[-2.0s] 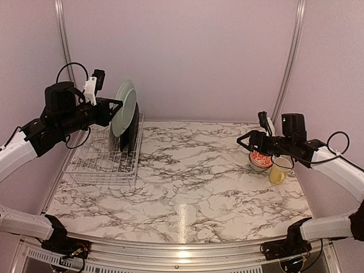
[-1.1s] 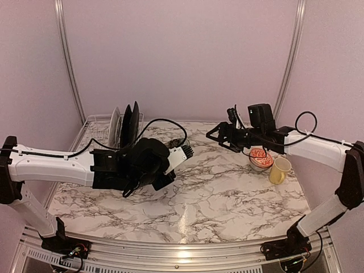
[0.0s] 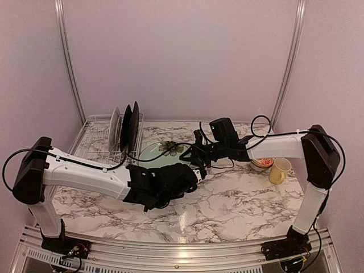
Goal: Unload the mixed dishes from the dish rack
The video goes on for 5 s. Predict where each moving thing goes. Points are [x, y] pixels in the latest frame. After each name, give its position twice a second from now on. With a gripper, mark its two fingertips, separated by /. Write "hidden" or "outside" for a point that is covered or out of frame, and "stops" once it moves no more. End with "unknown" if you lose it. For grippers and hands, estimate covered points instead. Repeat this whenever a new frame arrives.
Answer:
pale green flower plate: [166, 158] [169, 160] [192, 162] [212, 156] [214, 157] stops
robot's left gripper: [175, 173]/[176, 174] [176, 167]/[180, 179] [166, 129]/[185, 152] [116, 104]/[141, 113] [87, 96]/[113, 97] [74, 95]/[101, 92] [80, 102]/[99, 95] [106, 119]/[116, 116] [112, 123]/[116, 122] [112, 122]/[114, 122] [108, 122]/[110, 122]
robot's right gripper: [180, 158]/[182, 160] [184, 160]/[185, 161] [216, 156]/[217, 157] [226, 151]/[227, 152] [228, 152]/[233, 154] [225, 150]/[238, 151] [218, 141]/[232, 140] [224, 146]/[239, 145] [223, 148]/[238, 147] stops

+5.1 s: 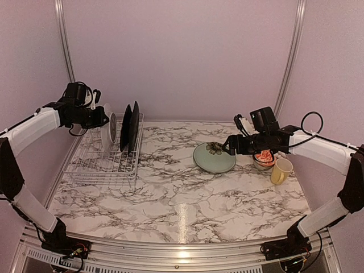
red and teal plate: [108, 128] [104, 113] [125, 109] [158, 124] [162, 128] [168, 145] [169, 154] [173, 160] [188, 159] [209, 156] [216, 154]
robot's left gripper: [106, 120]/[107, 120] [93, 107]/[95, 107] [119, 108]/[120, 109] [157, 129]/[158, 131] [156, 144]/[157, 146] [168, 162]/[168, 164] [172, 169]/[173, 171] [175, 175]/[175, 178] [173, 158]/[182, 184] [144, 118]/[167, 141] [111, 99]/[138, 110]
robot's right gripper: [222, 148]/[237, 148] [216, 150]/[230, 150] [211, 145]/[227, 146] [212, 140]/[230, 142] [204, 126]/[218, 132] [195, 124]/[206, 134] [181, 147]/[190, 153] [185, 156]/[186, 157] [199, 154]/[200, 155] [225, 150]/[226, 151] [231, 148]/[232, 149]

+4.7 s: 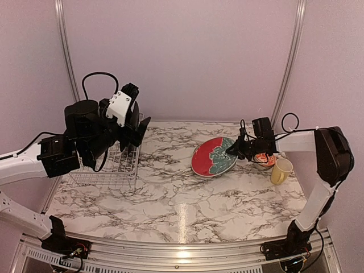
robot's left gripper: [124, 103]/[150, 120] [112, 100]/[138, 111] [111, 101]/[138, 112] [111, 101]/[137, 112] [109, 101]/[136, 113] [108, 101]/[135, 112] [94, 98]/[121, 104] [86, 96]/[110, 98] [104, 100]/[126, 100] [116, 113]/[131, 108] [119, 116]/[126, 115]
robot's right gripper: [227, 151]/[228, 152] [229, 148]/[230, 149] [228, 149]/[234, 153] [223, 149]/[236, 153] [220, 150]/[237, 151] [219, 147]/[236, 148] [223, 140]/[241, 141] [223, 131]/[239, 134] [219, 128]/[233, 131] [224, 127]/[238, 130] [224, 133]/[239, 135]

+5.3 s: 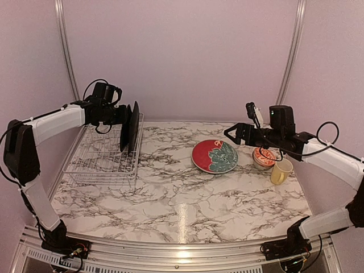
cream plate with dark striped rim: [126, 128] [125, 128] [124, 128] [123, 125] [125, 120] [162, 127] [174, 147] [179, 153] [178, 152] [178, 154] [198, 151]
robot's left gripper: [124, 118]/[127, 117] [127, 119]/[129, 119] [125, 118]/[126, 118] [115, 109]/[116, 108] [120, 109]/[121, 109] [167, 142]/[168, 143] [184, 165]/[184, 166] [189, 170]/[189, 171] [187, 169]/[187, 170] [182, 159]/[189, 178] [145, 127]/[167, 147]
robot's right gripper: [225, 133]/[240, 135] [226, 134]/[241, 137] [225, 134]/[241, 136] [224, 133]/[239, 136] [219, 135]/[234, 138] [216, 133]/[231, 139] [216, 130]/[230, 138] [196, 142]/[206, 148] [196, 142]/[198, 144] [197, 146]/[198, 147] [219, 141]/[219, 141]

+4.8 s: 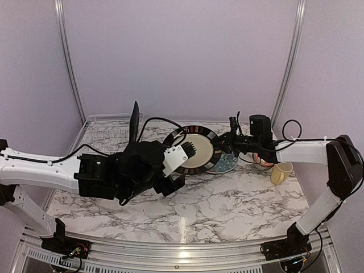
cream plate with dark striped rim: [192, 150] [211, 153] [216, 154] stops
robot's left gripper: [167, 149]/[184, 174] [107, 92]/[127, 94] [90, 109]/[107, 104] [86, 108]/[104, 103] [87, 110]/[103, 105] [92, 117]/[107, 110] [101, 122]/[112, 116] [111, 123]/[123, 118] [121, 111]/[137, 107] [125, 120]/[141, 118] [128, 122]/[136, 121]
robot's right gripper: [211, 141]/[212, 141] [230, 144]/[230, 144] [234, 146]/[234, 147] [231, 146]/[233, 148] [232, 146]/[238, 150] [229, 138]/[241, 141] [212, 144]/[227, 143] [199, 152]/[214, 150] [206, 149]/[225, 147] [209, 148]/[228, 145] [210, 149]/[228, 147]

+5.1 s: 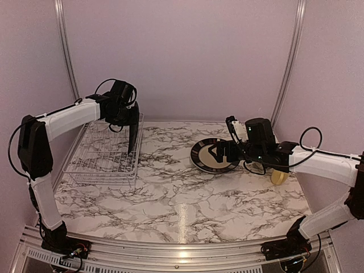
black square floral plate: [134, 127] [134, 127] [135, 127] [134, 125] [133, 120] [135, 116] [166, 119] [183, 143] [189, 147] [193, 150] [206, 152]
robot's left gripper: [129, 121]/[137, 120] [134, 120]/[139, 120] [137, 121]/[139, 121] [137, 121]/[138, 121] [133, 110]/[135, 110] [134, 113]/[136, 114] [168, 135]/[170, 136] [188, 163]/[189, 164] [197, 168]/[198, 169] [194, 166]/[197, 176] [178, 159]/[195, 184]
robot's right gripper: [210, 149]/[228, 147] [208, 151]/[227, 149] [208, 152]/[226, 150] [207, 152]/[226, 150] [206, 152]/[225, 150] [205, 149]/[223, 149] [215, 133]/[229, 139] [216, 129]/[225, 137] [210, 142]/[214, 146] [211, 150]/[212, 151] [222, 149]/[223, 151]

